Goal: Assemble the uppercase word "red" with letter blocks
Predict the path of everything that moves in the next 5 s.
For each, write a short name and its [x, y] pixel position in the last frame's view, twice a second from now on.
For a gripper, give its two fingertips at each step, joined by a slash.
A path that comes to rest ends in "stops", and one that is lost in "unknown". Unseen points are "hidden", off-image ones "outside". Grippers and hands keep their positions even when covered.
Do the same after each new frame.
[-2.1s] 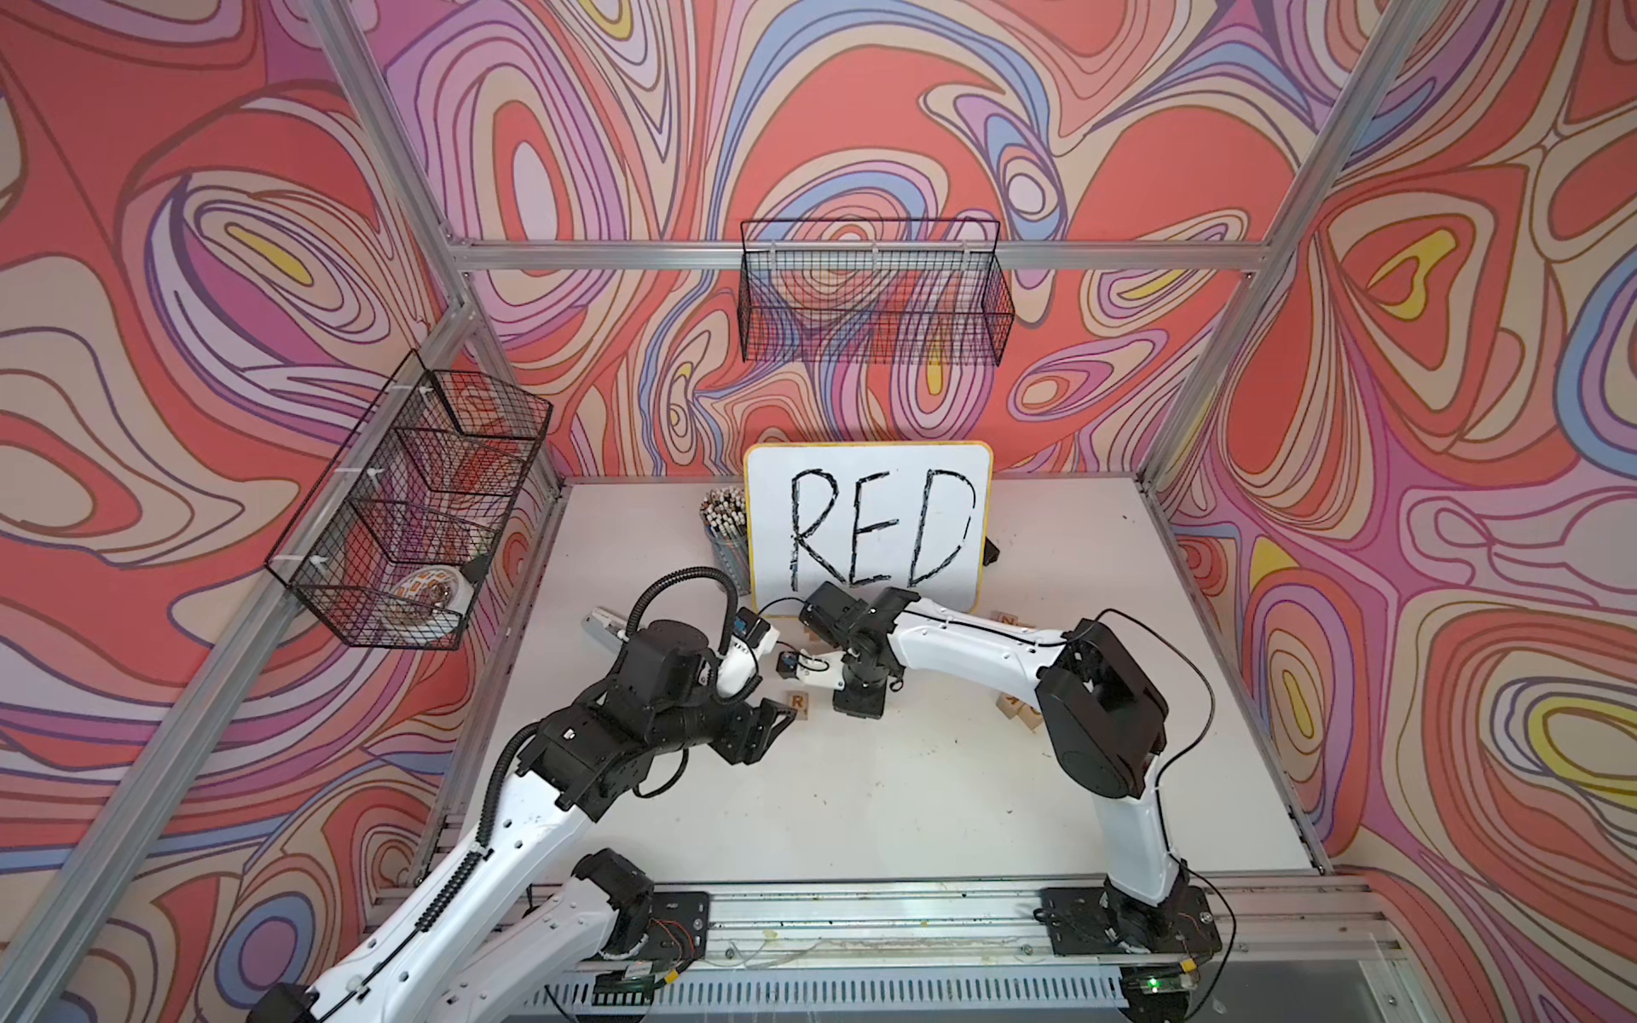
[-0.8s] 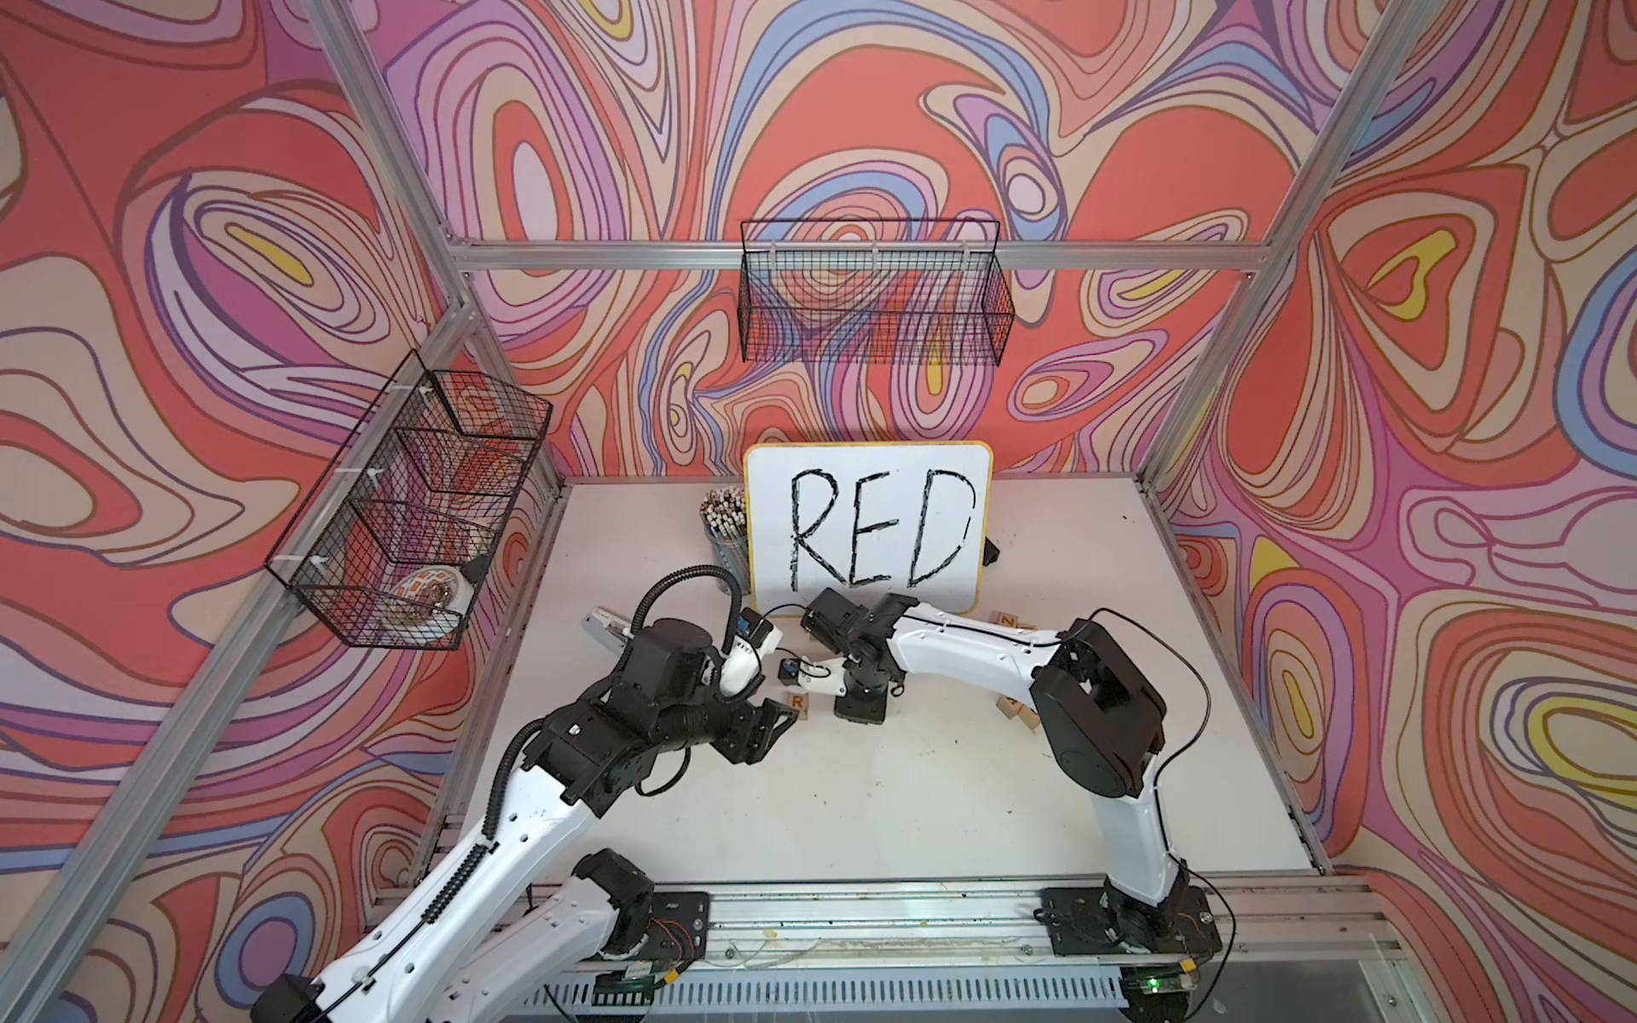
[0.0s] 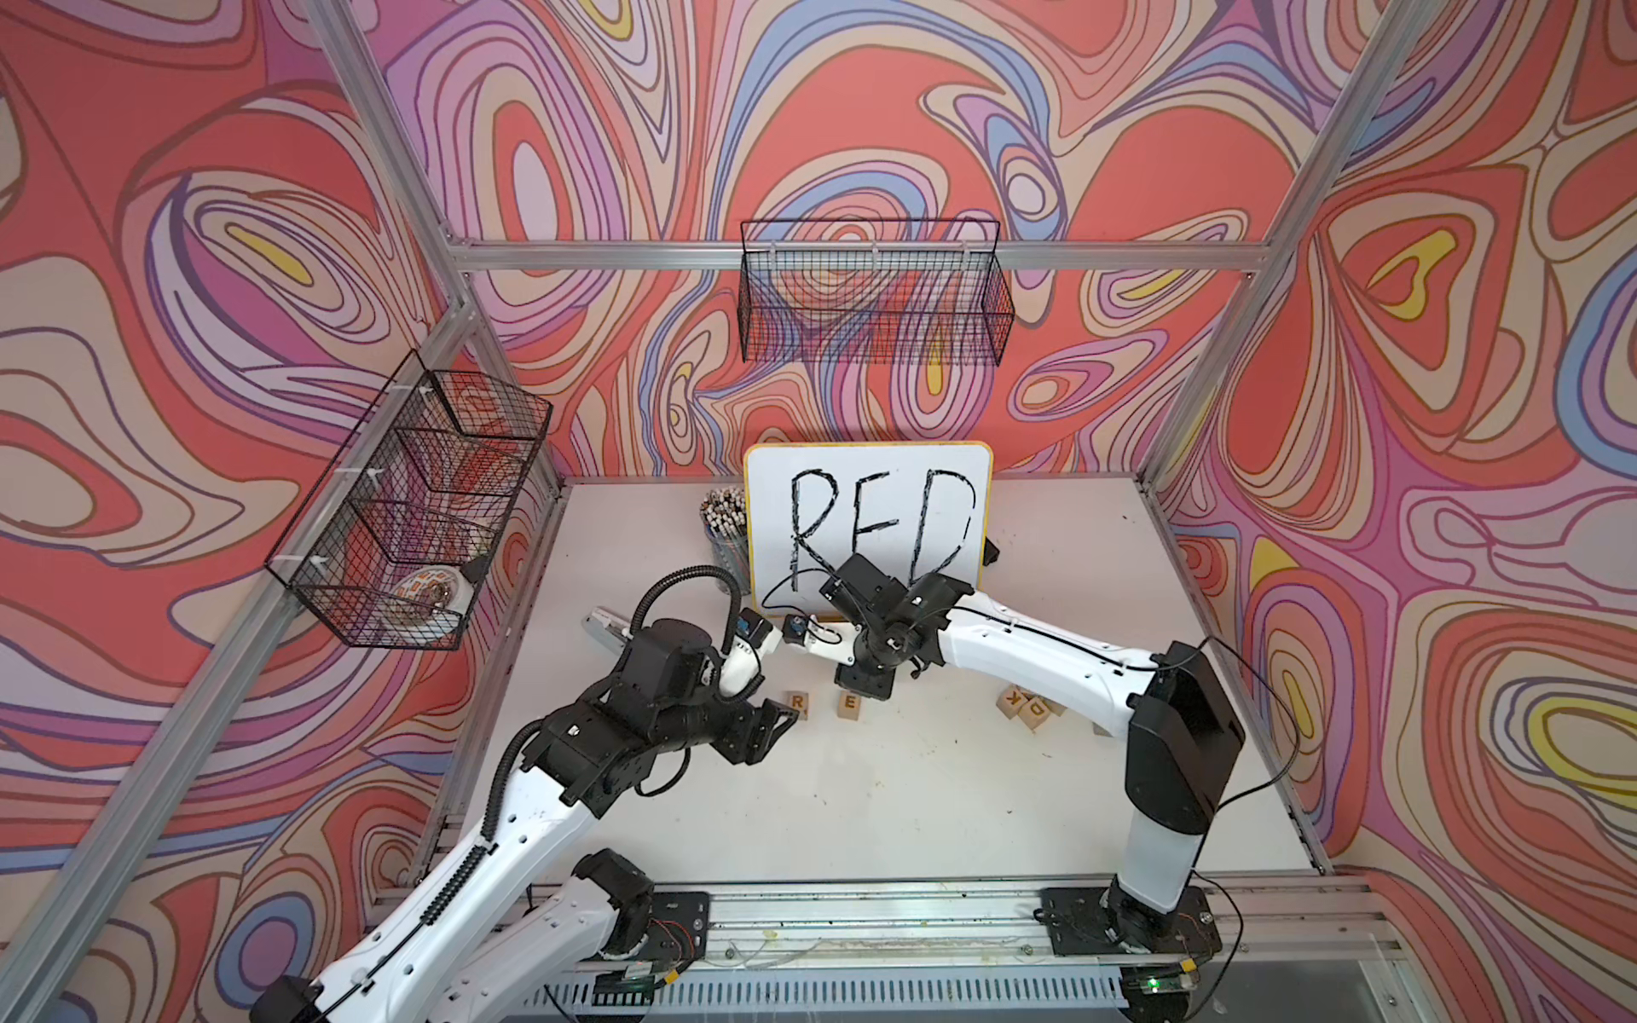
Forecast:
left gripper: [795, 716]/[783, 726] [795, 716]/[783, 726] [795, 716]/[783, 726] [795, 716]/[783, 726] [795, 716]/[783, 726] [795, 716]/[783, 726] [795, 716]/[783, 726] [795, 716]/[783, 726] [796, 715]/[783, 725] [804, 694]/[791, 707] [854, 640]/[841, 653]
right gripper: [839, 683]/[870, 693] [839, 678]/[867, 684] [834, 696]/[867, 698] [831, 705]/[867, 708] [831, 708]/[867, 711] [834, 708]/[865, 711] [836, 708]/[864, 711] [835, 708]/[866, 711] [837, 701]/[873, 704] [929, 674]/[959, 683] [1045, 701]/[1068, 719]

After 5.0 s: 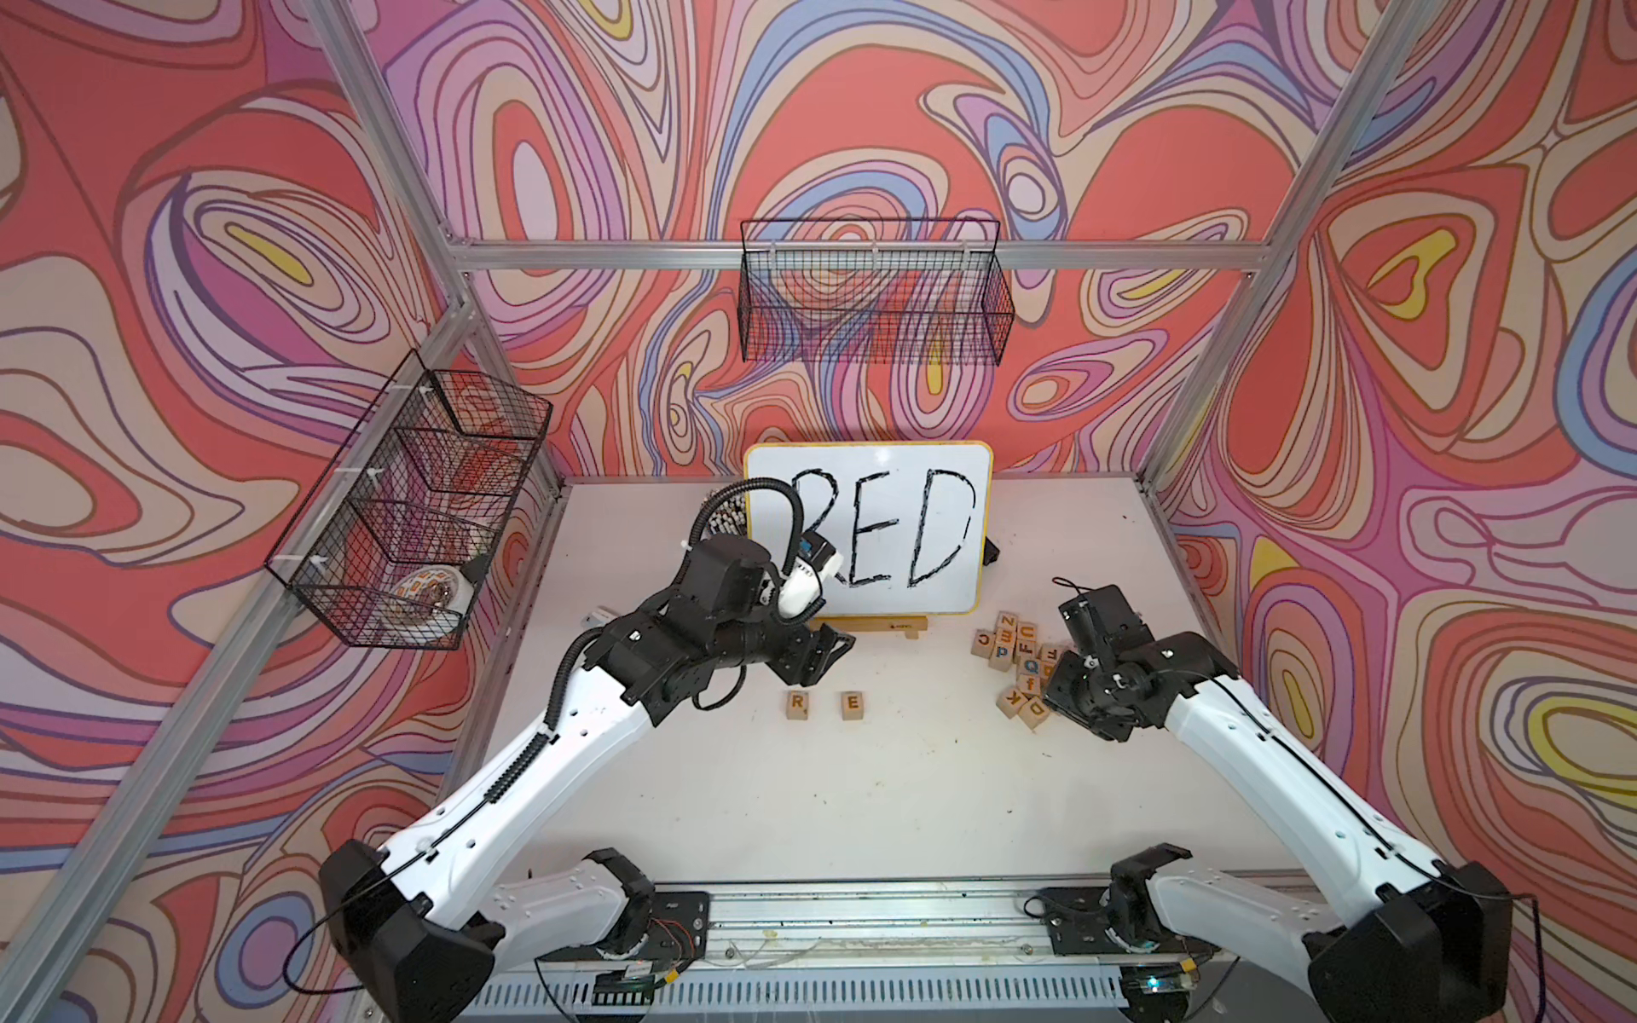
right gripper: [1046, 701]/[1069, 719] [1033, 699]/[1058, 720] [1026, 696]/[1052, 719] [1027, 699]/[1053, 722] [1028, 703]/[1053, 726] [1026, 703]/[1050, 724] [1024, 702]/[1047, 722] [1026, 709]/[1050, 730] [1032, 716]/[1053, 734] [1023, 702]/[1044, 716] [969, 698]/[990, 707]

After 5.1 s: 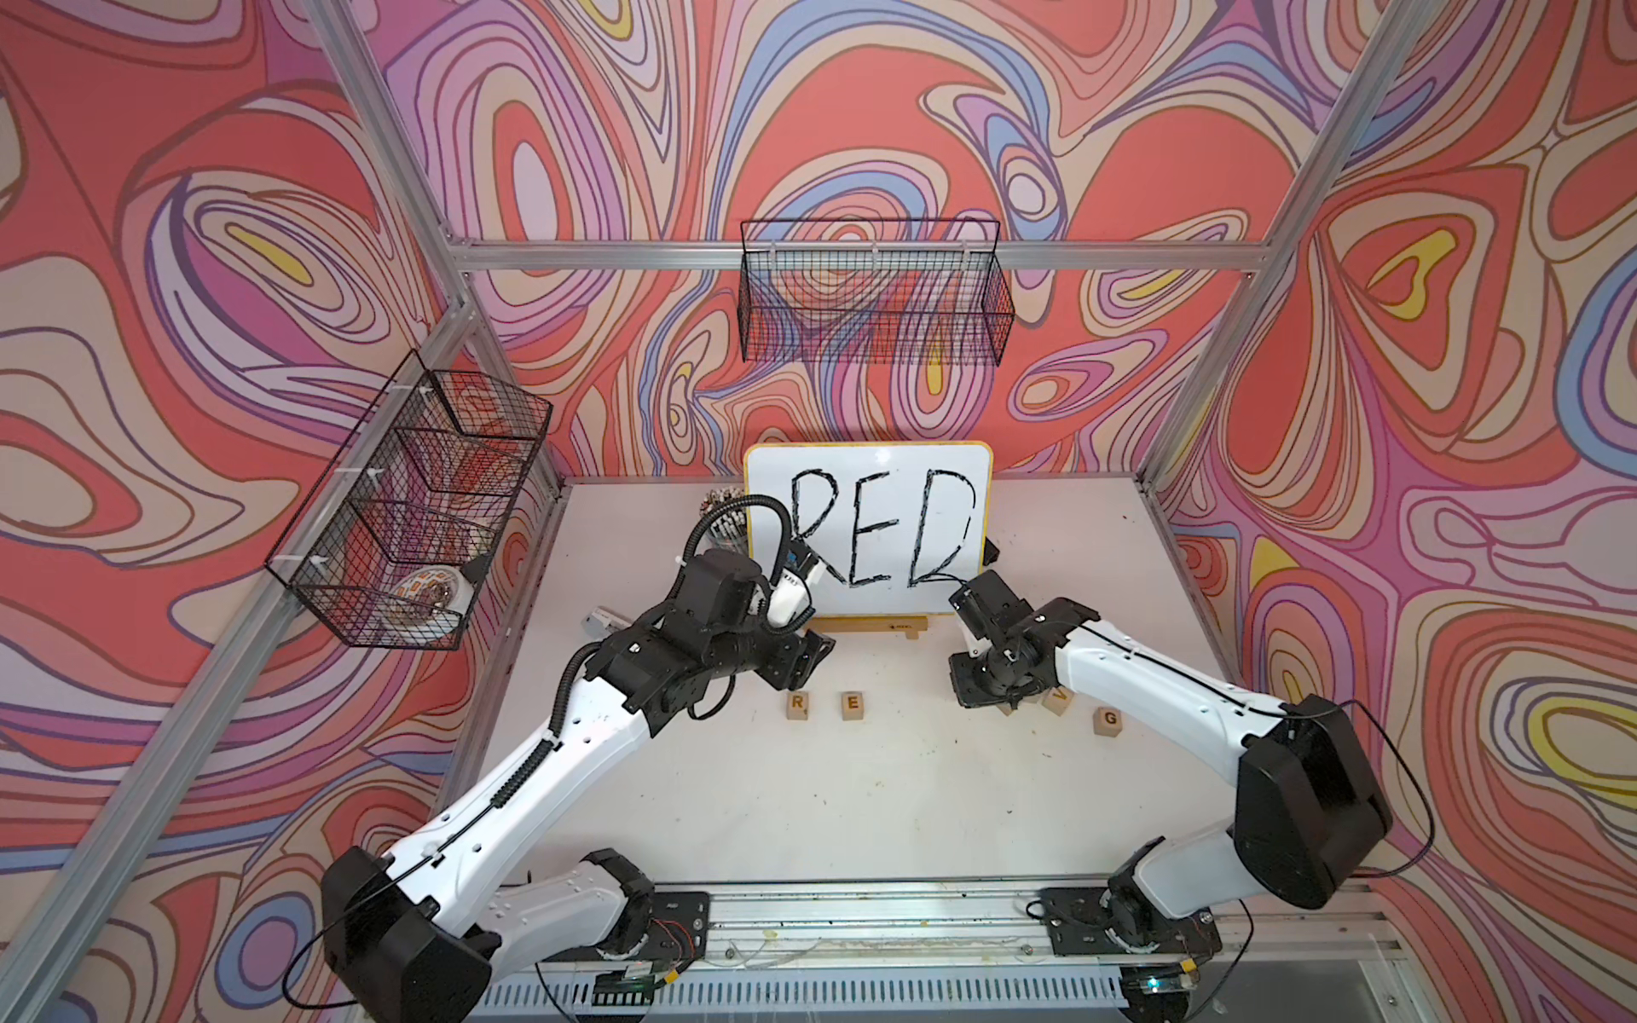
right gripper: [957, 698]/[977, 706] [926, 696]/[944, 708] [912, 698]/[930, 713] [904, 698]/[925, 717] [897, 697]/[920, 718] [894, 692]/[919, 713] [905, 684]/[930, 697] [903, 695]/[930, 708] stops

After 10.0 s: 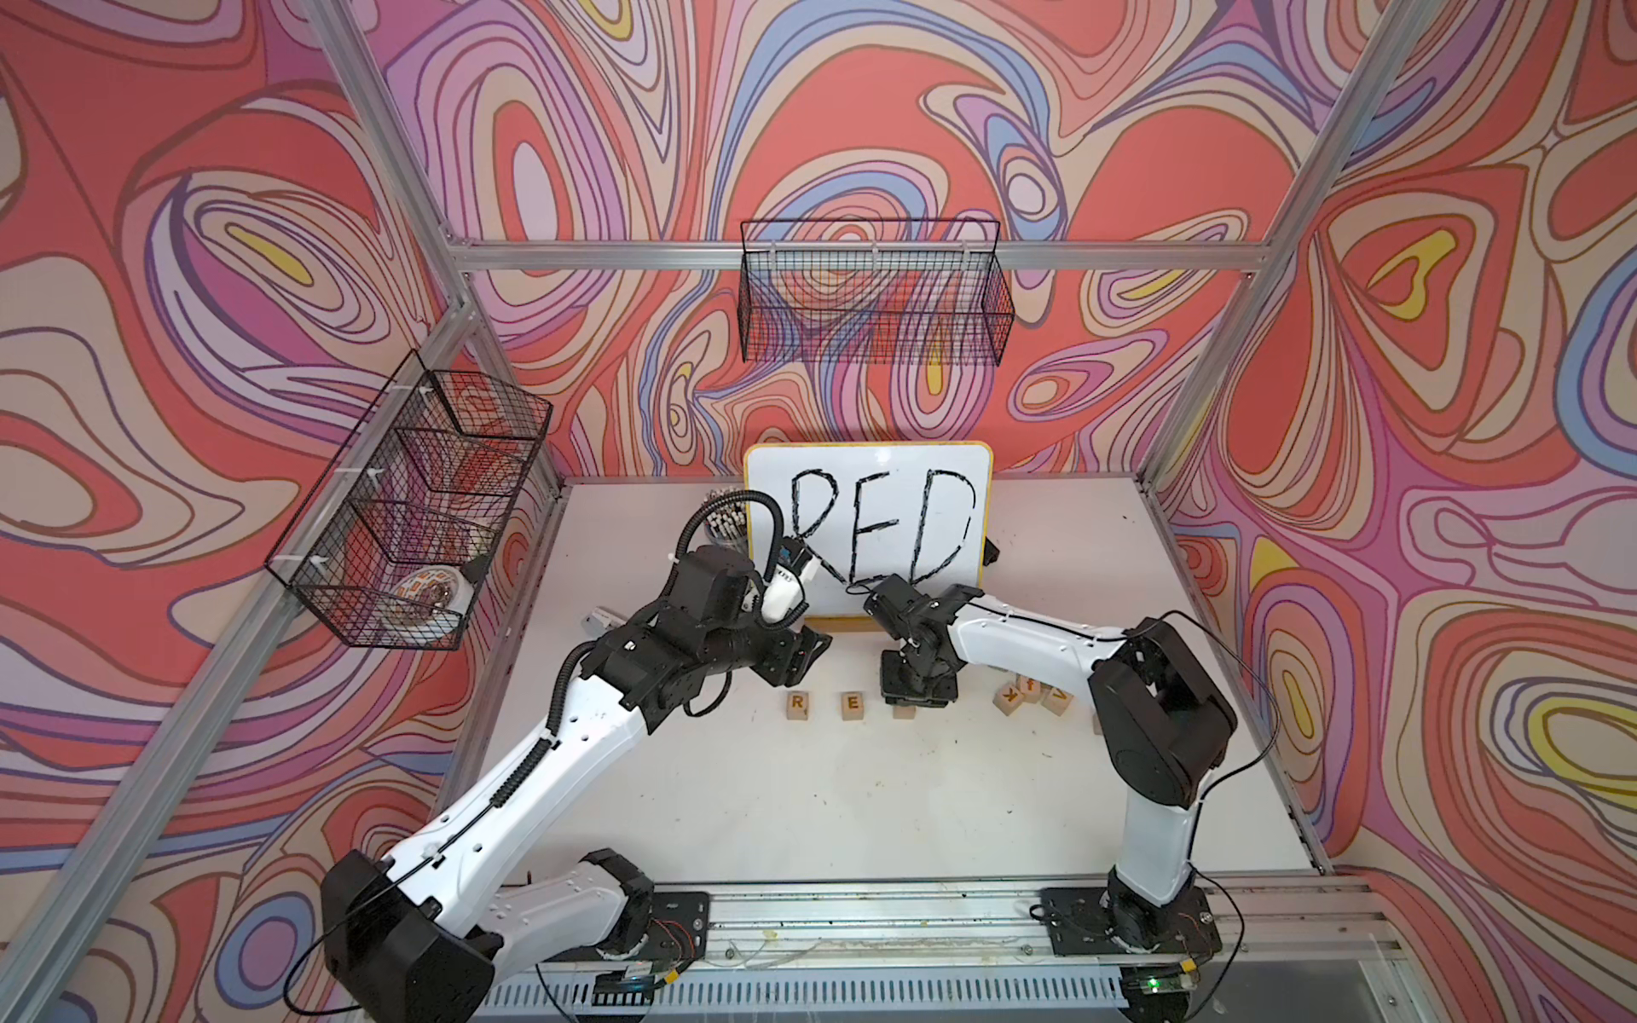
left gripper: [831, 637]/[818, 650] [833, 639]/[820, 653] [829, 636]/[817, 653] [816, 628]/[805, 648] [715, 622]/[727, 633] [682, 628]/[702, 633] stops
right gripper: [888, 701]/[921, 703] [891, 670]/[925, 675] [935, 641]/[966, 648] [1021, 625]/[1048, 639] [1061, 642]/[1087, 649] [1058, 620]/[1086, 632] [1052, 599]/[1083, 612] stops

